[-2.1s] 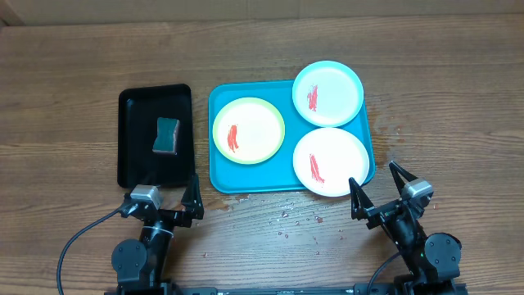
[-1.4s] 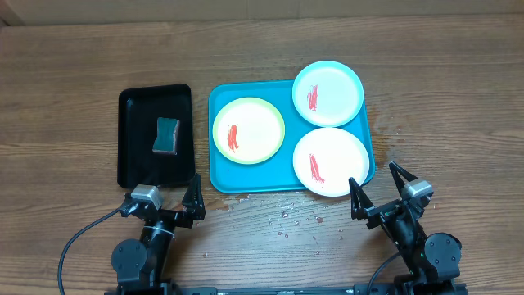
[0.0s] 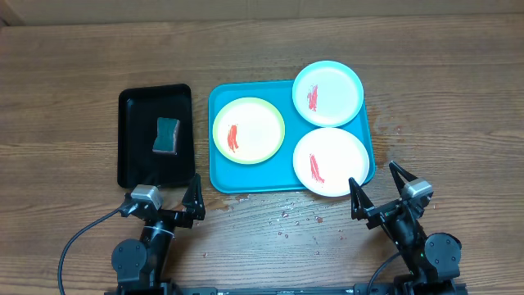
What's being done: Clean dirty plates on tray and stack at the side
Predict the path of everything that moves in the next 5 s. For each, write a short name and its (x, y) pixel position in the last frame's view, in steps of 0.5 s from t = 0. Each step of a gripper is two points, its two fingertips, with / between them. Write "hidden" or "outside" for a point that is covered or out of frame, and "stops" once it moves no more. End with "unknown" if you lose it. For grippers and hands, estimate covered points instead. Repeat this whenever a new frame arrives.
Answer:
robot's left gripper: (159, 172)/(197, 175) (164, 170)/(201, 176) (151, 148)/(193, 149) (127, 131)/(170, 122) (143, 128)/(175, 122) (157, 128)/(177, 124) (167, 129)/(173, 128) (169, 132)/(169, 132) (155, 116)/(155, 115) (157, 122)/(158, 122) (187, 116)/(187, 116)
robot's right gripper: (350, 179)/(388, 164) (350, 179)/(388, 164) (350, 179)/(388, 164) (350, 179)/(388, 164) (350, 179)/(388, 164) (350, 179)/(388, 164) (350, 179)/(388, 164) (350, 179)/(388, 164) (347, 182)/(383, 166) (341, 189)/(362, 174) (332, 154)/(363, 142)

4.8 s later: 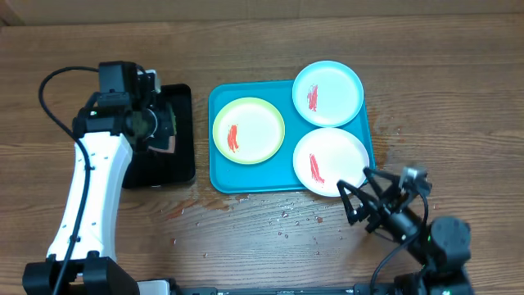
green sponge: (164, 133) hidden (245, 127) (244, 133) (242, 135) (241, 135) (240, 135) (240, 136) (242, 140) (242, 136) (246, 138)
yellow-green plate: (249, 130) (249, 130) (249, 130) (249, 130) (249, 130) (249, 130) (249, 130) (249, 134) (250, 142) (251, 132) (252, 129)
robot's left gripper: (168, 121)/(168, 121) (219, 108)/(219, 108) (251, 114)/(251, 114) (248, 120)/(248, 120) (244, 124)/(244, 124) (243, 124)/(244, 124) (243, 123)/(243, 123) (243, 123)/(243, 123) (246, 128)/(246, 128) stops
robot's right gripper: (337, 181)/(364, 167) (323, 123)/(356, 113) (297, 129)/(314, 121) (289, 128)/(303, 123) (278, 133)/(290, 129) (282, 129)/(292, 126) (284, 129)/(290, 127) (286, 128)/(287, 128) (286, 128)/(286, 128) (289, 125)/(289, 125) (289, 124)/(289, 124)

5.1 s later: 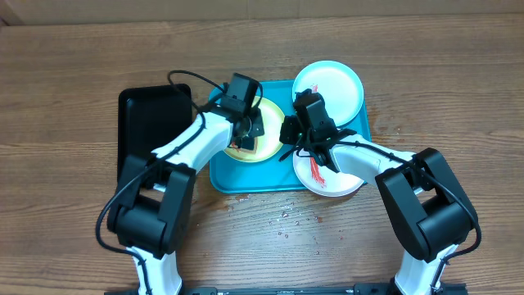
green sponge: (247, 138) (241, 139) (234, 134) (241, 129) (251, 138) (237, 142) (242, 140) (248, 138) (254, 136) (258, 134) (263, 133)
robot's left gripper: (250, 128)/(250, 128) (237, 130)/(237, 130) (233, 121)/(233, 121) (249, 119)/(249, 119) (256, 132)/(256, 132) (237, 131)/(237, 131) (234, 120)/(235, 120) (254, 118)/(254, 118) (261, 134)/(261, 134) (270, 128)/(270, 128) (267, 121)/(267, 121)

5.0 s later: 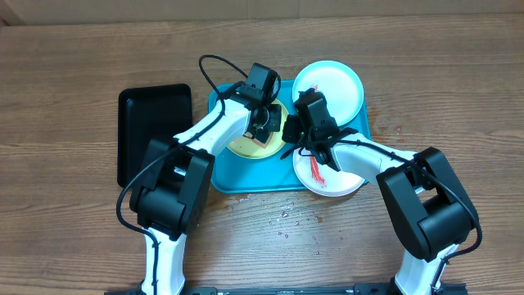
green sponge: (263, 133) (247, 134) (230, 146) (229, 142) (243, 134) (250, 139) (241, 142) (230, 142) (243, 129) (262, 138) (249, 138)
yellow-green plate: (256, 126) (252, 129) (247, 138) (248, 133) stops
robot's left gripper: (267, 121)/(267, 121) (245, 121)/(245, 121) (231, 140)/(231, 140) (230, 131)/(230, 131) (247, 122)/(247, 122) (254, 130)/(254, 130) (235, 131)/(236, 131) (223, 129)/(223, 129) (245, 118)/(245, 118) (264, 126)/(264, 126) (255, 134)/(256, 134)

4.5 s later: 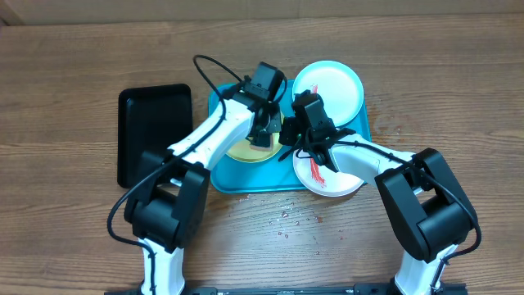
green sponge: (262, 138) (249, 138) (235, 138) (228, 138) hidden hidden hidden (168, 148) stops
yellow-green plate: (251, 129) (250, 130) (250, 130) (250, 130) (250, 129) (250, 129) (250, 129) (252, 127) (257, 114) (261, 103) (263, 99)
robot's left gripper: (264, 126)/(264, 126) (255, 134)/(256, 134) (235, 130)/(235, 130) (222, 126)/(222, 126) (210, 88)/(210, 88) (166, 111)/(166, 111) (163, 135)/(163, 135) (146, 140)/(183, 134) (125, 100)/(168, 92) (121, 105)/(167, 97) (127, 106)/(173, 99)
robot's right gripper: (289, 127)/(289, 127) (289, 127)/(289, 127) (289, 127)/(289, 127) (288, 127)/(288, 127) (289, 127)/(289, 127) (289, 127)/(289, 127) (290, 129)/(290, 129) (291, 130)/(291, 130) (292, 115)/(292, 115) (298, 93)/(298, 93) (297, 89)/(297, 89)

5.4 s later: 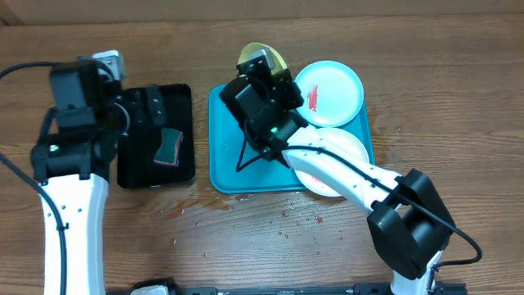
yellow-green plate: (264, 79) (261, 73) (257, 74) (258, 74) (263, 95) (254, 88) (338, 61) (421, 55) (442, 79) (428, 97) (428, 97)
robot's left gripper: (112, 104)/(158, 95) (83, 106)/(128, 96) (86, 103)/(130, 96) (86, 103)/(130, 96) (87, 105)/(131, 97) (97, 107)/(141, 102) (150, 105)/(194, 112) (199, 107)/(239, 118) (204, 107)/(244, 117) stops
robot's right gripper: (289, 76)/(289, 76) (284, 72)/(284, 72) (275, 67)/(275, 67) (274, 65)/(274, 65) (281, 82)/(281, 82) (289, 75)/(289, 75) (359, 60)/(359, 60) (494, 75)/(494, 75) (475, 96)/(475, 96) (467, 98)/(475, 105) (444, 97)/(458, 106)

